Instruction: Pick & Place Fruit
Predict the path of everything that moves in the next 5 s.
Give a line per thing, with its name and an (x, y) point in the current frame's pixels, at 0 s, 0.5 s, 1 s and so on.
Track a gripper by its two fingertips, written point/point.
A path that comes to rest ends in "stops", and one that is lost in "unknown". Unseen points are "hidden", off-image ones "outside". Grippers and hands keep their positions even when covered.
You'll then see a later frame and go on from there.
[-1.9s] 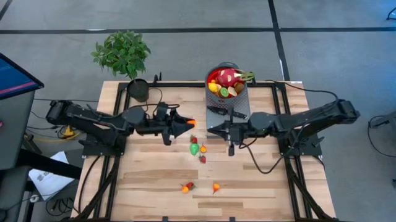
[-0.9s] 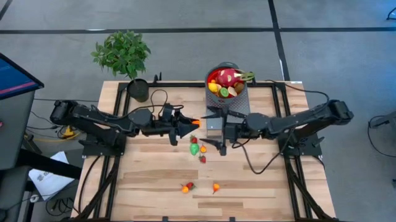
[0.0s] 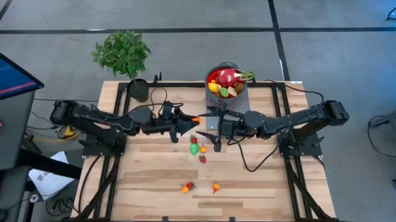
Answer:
small orange pear-shaped fruit: (196, 120) (196, 120) (196, 120) (196, 120) (196, 121) (197, 121) (198, 120) (206, 114) (219, 98) (227, 85) (228, 83)
robot's left gripper: (200, 118)/(200, 122) (200, 118)/(200, 121) (200, 118)/(200, 122) (199, 118)/(200, 122) (199, 118)/(200, 122) (200, 119)/(200, 123) (200, 118)/(200, 124) (189, 107)/(188, 116) (185, 106)/(183, 114) stops
robot's right gripper: (196, 131)/(198, 116) (196, 127)/(198, 115) (190, 128)/(192, 116) (192, 127)/(193, 116) (192, 125)/(193, 118) (192, 125)/(193, 118) (192, 125)/(193, 119) (202, 119)/(202, 113) (215, 100)/(216, 95) (224, 84)/(226, 80) (224, 85)/(226, 81)

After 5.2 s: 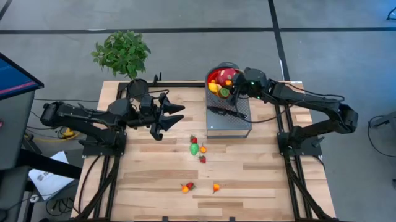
robot's left gripper: (185, 107)/(184, 115) (185, 107)/(184, 115) (185, 107)/(184, 115) (185, 107)/(184, 115) (186, 108)/(185, 115) (186, 108)/(185, 116) (186, 108)/(185, 116) (186, 108)/(185, 116) (185, 124)/(183, 132) (177, 130)/(175, 135) (177, 142)/(176, 146)
robot's right gripper: (224, 85)/(227, 81) (223, 87)/(229, 79) (226, 92)/(230, 84) (232, 102)/(234, 96) (241, 109)/(242, 104) (235, 123)/(235, 121) (246, 125)/(246, 124) (258, 122)/(258, 122) (261, 121)/(261, 121) stops

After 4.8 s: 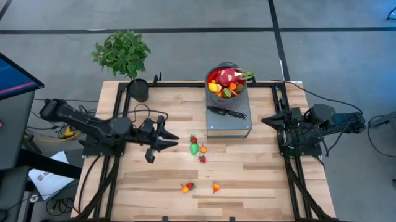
robot's left gripper: (180, 138)/(179, 142) (176, 145)/(175, 148) (174, 141)/(173, 145) (160, 132)/(158, 135) (182, 143)/(182, 146) (190, 158)/(190, 158) (194, 171)/(194, 171) (195, 149)/(195, 149) (197, 137)/(197, 137) (197, 136)/(197, 136) (200, 135)/(200, 135)

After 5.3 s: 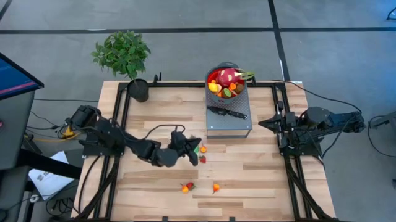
robot's left gripper: (201, 139)/(201, 139) (208, 152)/(208, 152) (206, 150)/(206, 150) (208, 144)/(208, 144) (206, 137)/(210, 141) (198, 142)/(207, 149) (191, 137)/(201, 142) (186, 138)/(195, 142) stops

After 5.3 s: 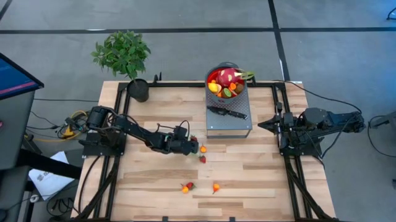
robot's left gripper: (188, 138)/(197, 141) (189, 135)/(198, 140) (194, 136)/(202, 140) (198, 139)/(206, 144) (203, 145)/(211, 150) (186, 133)/(196, 138) (189, 134)/(198, 138) (190, 133)/(200, 136) (190, 133)/(200, 136) (190, 137)/(200, 140) (190, 139)/(200, 141)

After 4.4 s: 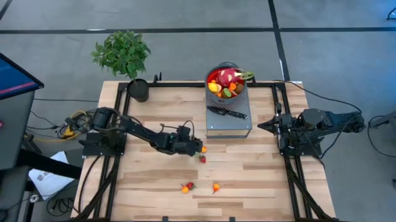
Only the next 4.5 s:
red strawberry: (194, 140) (194, 140) (194, 140) (194, 140) (194, 139) (195, 134) (195, 123) (193, 119) (195, 113) (200, 112)
robot's left gripper: (190, 136)/(200, 139) (190, 139)/(200, 141) (190, 138)/(200, 141) (191, 139)/(198, 141) (193, 139)/(197, 141) (194, 132)/(199, 134) (194, 123)/(199, 125) (192, 116)/(196, 118) (195, 113)/(198, 116) (202, 110)/(205, 114)
robot's right gripper: (257, 126)/(257, 126) (257, 126)/(257, 126) (257, 126)/(257, 126) (257, 126)/(257, 126) (257, 126)/(257, 126) (257, 123)/(257, 123) (258, 117)/(258, 117) (248, 125)/(248, 125) (232, 119)/(232, 119) (218, 120)/(218, 120)

